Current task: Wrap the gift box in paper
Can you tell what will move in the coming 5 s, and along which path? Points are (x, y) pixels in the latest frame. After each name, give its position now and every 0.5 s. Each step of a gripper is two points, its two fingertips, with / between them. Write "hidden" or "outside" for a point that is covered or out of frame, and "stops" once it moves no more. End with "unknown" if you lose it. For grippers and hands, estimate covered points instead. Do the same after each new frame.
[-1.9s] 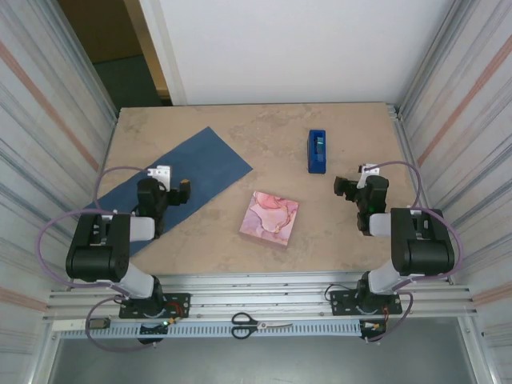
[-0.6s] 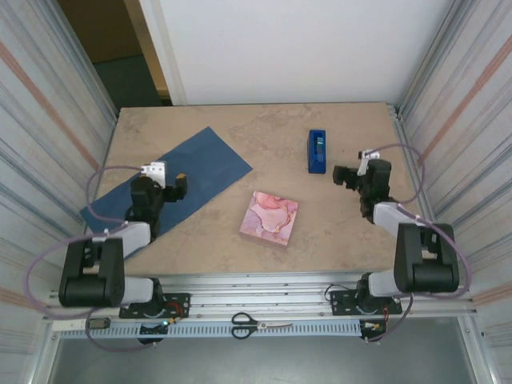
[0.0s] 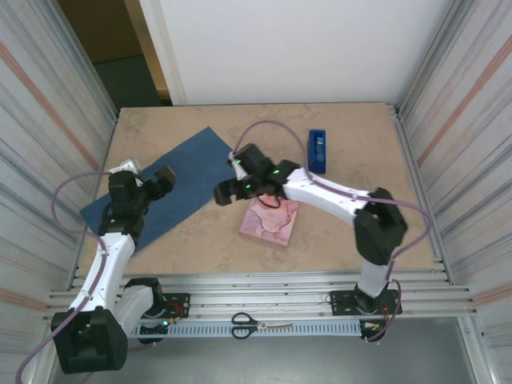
pink marbled gift box: (269, 219) (301, 217) (332, 215) (363, 212) (385, 207) (385, 207) (385, 207) hidden (385, 207) stops
blue wrapping paper: (166, 195) (166, 195) (166, 195) (166, 195) (170, 195) (193, 199) (221, 210) (223, 210) (239, 217) (245, 219) (249, 219)
robot's left gripper: (143, 184)/(166, 172) (140, 193)/(161, 177) (168, 184)/(189, 173) (190, 183)/(212, 175) (207, 186)/(227, 181) (235, 202)/(251, 204) (236, 193)/(251, 196) (208, 205)/(224, 200) (224, 226)/(241, 222) (232, 225)/(250, 222) (232, 217)/(250, 215)
robot's right gripper: (219, 195)/(243, 187) (212, 228)/(235, 218) (255, 221)/(279, 215) (310, 201)/(334, 204) (328, 195)/(351, 202) (316, 185)/(340, 191) (296, 189)/(309, 193) (266, 210)/(276, 211) (285, 226)/(295, 227) (294, 220)/(309, 224) (312, 155)/(338, 161)

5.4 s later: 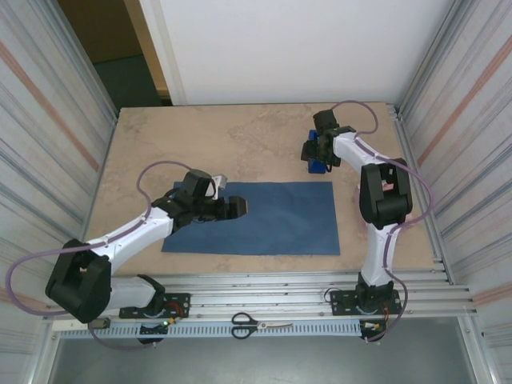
blue tape dispenser: (317, 151) (319, 148) (321, 145) (322, 142) (328, 145) (333, 148) stops
robot's left gripper: (227, 211)/(246, 208) (226, 211)/(244, 208) (226, 211)/(244, 209) (226, 212)/(245, 210) (226, 212)/(245, 210) (226, 213)/(245, 210) (226, 213)/(245, 211) (226, 212)/(245, 211) (216, 211)/(233, 206) (196, 191)/(218, 185) (179, 196)/(196, 185)
robot's right gripper: (308, 156)/(329, 160) (311, 157)/(324, 158) (312, 156)/(324, 158) (317, 148)/(330, 150) (328, 149)/(341, 151) (329, 156)/(342, 158) (328, 155)/(342, 158) (322, 144)/(347, 149) (308, 185)/(321, 189) (294, 225)/(306, 228) (285, 221)/(297, 223)

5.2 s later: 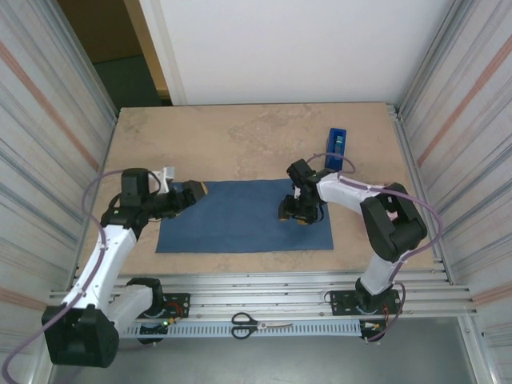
pink marbled gift box: (385, 207) (385, 207) (384, 207) (368, 204) (366, 203) (364, 200) (361, 196) (346, 194) (322, 190) (307, 196) (294, 206)
robot's left gripper: (190, 201)/(206, 191) (249, 210)/(270, 210) (281, 206)/(303, 206) (314, 200)/(334, 199) (340, 199)/(358, 196) (343, 203)/(358, 200) (341, 199)/(353, 197) (322, 201)/(334, 199) (300, 197)/(314, 193) (266, 199)/(280, 195) (253, 213)/(270, 208)
robot's right gripper: (283, 217)/(297, 220) (377, 172)/(397, 191) (393, 188)/(411, 210) (374, 187)/(392, 208) (386, 184)/(401, 207) (377, 190)/(387, 209) (376, 178)/(387, 195) (356, 169)/(367, 184) (334, 163)/(345, 177) (297, 185)/(311, 198) (284, 203)/(301, 215)

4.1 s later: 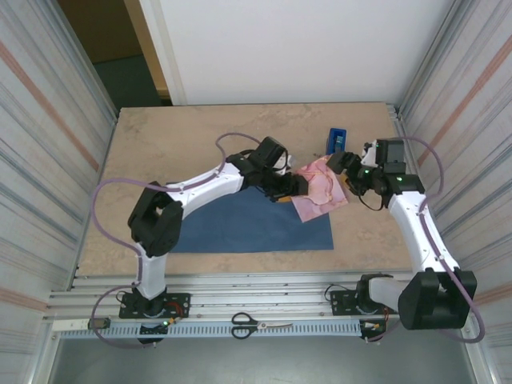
pink marbled gift box: (318, 189) (304, 198) (291, 207) (278, 217) (263, 214) (248, 211) (243, 210) (246, 207) (244, 207) stops
robot's left gripper: (294, 198)/(308, 194) (263, 199)/(277, 195) (252, 214)/(269, 210) (254, 216)/(269, 213) (243, 213)/(256, 209) (224, 213)/(239, 207) (222, 215)/(235, 209) (225, 211)/(238, 205) (224, 210)/(237, 204) (223, 210)/(236, 204) (222, 215)/(235, 209)
robot's right gripper: (327, 164)/(339, 177) (294, 191)/(307, 204) (284, 203)/(302, 215) (281, 214)/(299, 222) (270, 212)/(286, 218) (252, 206)/(269, 212) (250, 206)/(266, 212) (253, 203)/(269, 209) (251, 204)/(267, 210) stops

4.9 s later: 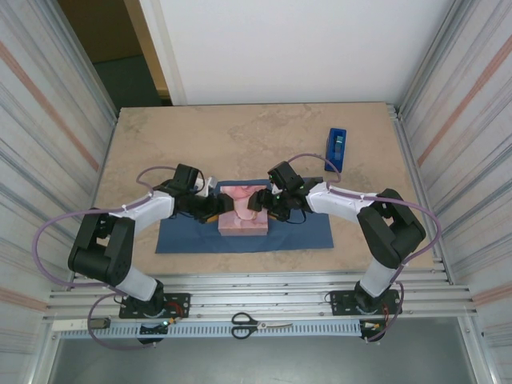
robot's left gripper: (222, 215)/(235, 209) (222, 215)/(235, 209) (221, 215)/(237, 207) (221, 211)/(236, 204) (223, 213)/(236, 206) (223, 213)/(236, 206) (224, 213)/(237, 206) (224, 214)/(237, 207) (223, 214)/(236, 207) (215, 213)/(234, 205) (192, 208)/(214, 204)
robot's right gripper: (250, 208)/(266, 214) (251, 208)/(266, 214) (250, 206)/(270, 214) (262, 197)/(281, 205) (251, 207)/(266, 213) (252, 206)/(267, 213) (253, 206)/(268, 213) (253, 207)/(268, 213) (253, 206)/(268, 213) (262, 195)/(284, 203) (331, 220)/(346, 234)

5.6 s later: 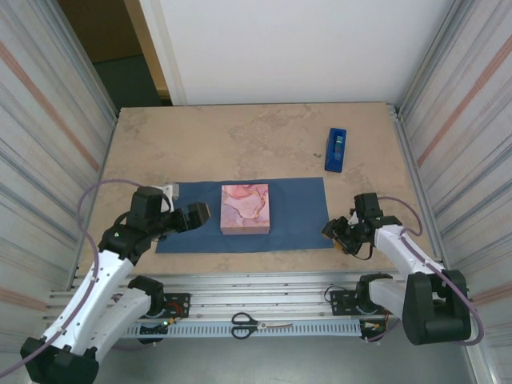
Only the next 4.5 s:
blue wrapping paper: (245, 216) (244, 216) (241, 215) (230, 214) (222, 214) stops
robot's left gripper: (183, 217)/(206, 211) (183, 218)/(207, 212) (190, 218)/(212, 213) (211, 209)/(223, 203) (232, 203)/(245, 195) (244, 197)/(253, 191) (247, 193)/(251, 190) (248, 192)/(249, 192) (243, 199)/(243, 199) (237, 201)/(240, 201)
robot's right gripper: (323, 234)/(333, 243) (321, 225)/(322, 226) (312, 220)/(312, 220) (279, 215)/(280, 215) (258, 226)/(258, 225) (254, 224)/(255, 224) (251, 221)/(251, 220) (244, 220)/(255, 217) (267, 201)/(288, 210) (260, 206)/(281, 216)

